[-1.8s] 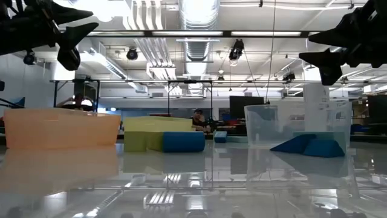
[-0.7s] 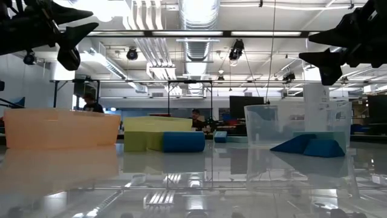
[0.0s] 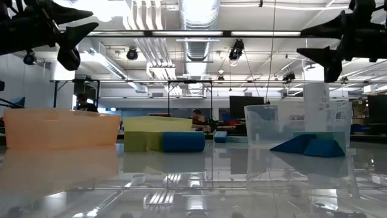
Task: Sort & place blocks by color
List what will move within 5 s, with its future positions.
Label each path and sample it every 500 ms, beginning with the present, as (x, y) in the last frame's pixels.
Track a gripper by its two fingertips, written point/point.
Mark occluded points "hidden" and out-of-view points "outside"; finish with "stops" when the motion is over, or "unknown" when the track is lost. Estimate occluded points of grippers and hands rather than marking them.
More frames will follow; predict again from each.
robot's left gripper: (100, 29)/(96, 20) outside outside outside (125, 18)/(126, 10) (143, 25)/(145, 20) (136, 5)/outside (131, 2)/outside outside outside outside
robot's right gripper: (296, 44)/(294, 58) (300, 30)/(299, 47) (296, 16)/(296, 32) (277, 7)/(280, 22) outside/(267, 10) outside/(248, 3) (204, 10)/(209, 22) (187, 58)/(190, 67) (181, 89)/(182, 92) (175, 121)/(175, 123) (170, 134)/(171, 134)

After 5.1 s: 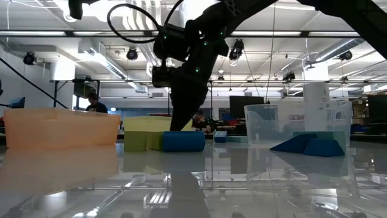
green arch block: hidden hidden (182, 106) (205, 76) (236, 77) (265, 109) (284, 130) (287, 136) stops
robot's left gripper: outside outside outside outside outside outside outside (125, 3)/outside (138, 18)/(141, 13) (153, 21)/(155, 14) outside
robot's right gripper: (171, 135)/(171, 135) (171, 135)/(171, 135) (177, 116)/(178, 117) (209, 60)/(211, 64) (254, 67)/(255, 70) (278, 112)/(279, 114) (284, 129)/(284, 129) (283, 120)/(285, 122) (254, 61)/(261, 71) (256, 37)/(261, 48) (261, 23)/(263, 35)

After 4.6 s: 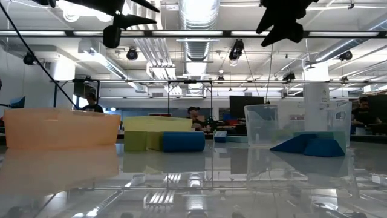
teal block: hidden hidden hidden hidden hidden hidden hidden hidden (29, 5) (51, 64) (69, 116)
robot's left gripper: (156, 20)/(158, 12) outside outside outside outside outside outside outside (13, 1)/outside (78, 71)/(85, 67) (76, 112)/(82, 111)
robot's right gripper: (257, 33)/(261, 44) (261, 23)/(263, 35) (262, 25)/(262, 36) (262, 25)/(262, 36) (262, 25)/(263, 36) (267, 30)/(267, 40) (267, 31)/(267, 40) (268, 29)/(267, 39) (271, 16)/(272, 29) (267, 7)/(270, 22) (265, 10)/(270, 25)

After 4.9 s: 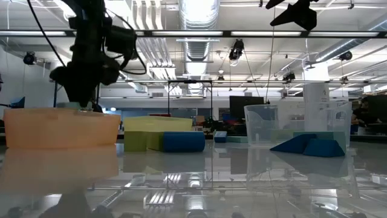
teal block: (69, 112) (69, 133) (69, 136) hidden hidden hidden hidden hidden hidden hidden hidden
robot's left gripper: (75, 107)/(81, 105) (71, 124)/(78, 123) (71, 124)/(80, 123) (88, 107)/(97, 104) (128, 59)/(136, 49) (153, 20)/(156, 6) (151, 15)/(154, 0) (150, 12)/outside stops
robot's right gripper: (266, 10)/(270, 24) (265, 11)/(270, 25) (265, 11)/(270, 25) (265, 11)/(271, 26) (266, 8)/(271, 24) outside outside/(250, 6) (308, 29)/(326, 43) (334, 76)/(349, 82) (329, 120)/(343, 121) (326, 142)/(340, 141)

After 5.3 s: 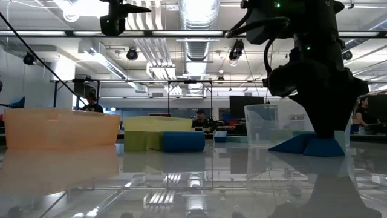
teal hexagonal block: (320, 142) (304, 79) (261, 11) hidden hidden hidden hidden (160, 67) (83, 108) (86, 130) hidden
robot's left gripper: (149, 10)/outside (159, 1)/outside outside outside outside outside outside (161, 76)/(167, 69) (87, 108)/(93, 108) (80, 119)/(88, 120) (84, 104)/(98, 99)
robot's right gripper: (329, 143)/(336, 143) (307, 72)/(313, 78) outside outside outside outside outside outside/(260, 15) (255, 2)/(259, 18) stops

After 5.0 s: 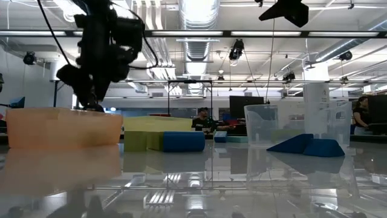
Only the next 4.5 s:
robot's left gripper: (84, 104)/(98, 99) (109, 58)/(128, 49) (106, 67)/(125, 60) (105, 71)/(125, 65) (106, 70)/(125, 65) (106, 70)/(126, 65) (110, 72)/(125, 64) (138, 29)/(146, 9) (135, 12)/outside (140, 45)/(140, 21)
robot's right gripper: (255, 3)/(259, 18) (255, 3)/(259, 18) (255, 3)/(259, 18) (255, 3)/(259, 18) (255, 3)/(258, 18) (255, 3)/(258, 18) (255, 3)/(258, 18) outside/(248, 13) outside/(249, 3) (279, 3)/(276, 25)

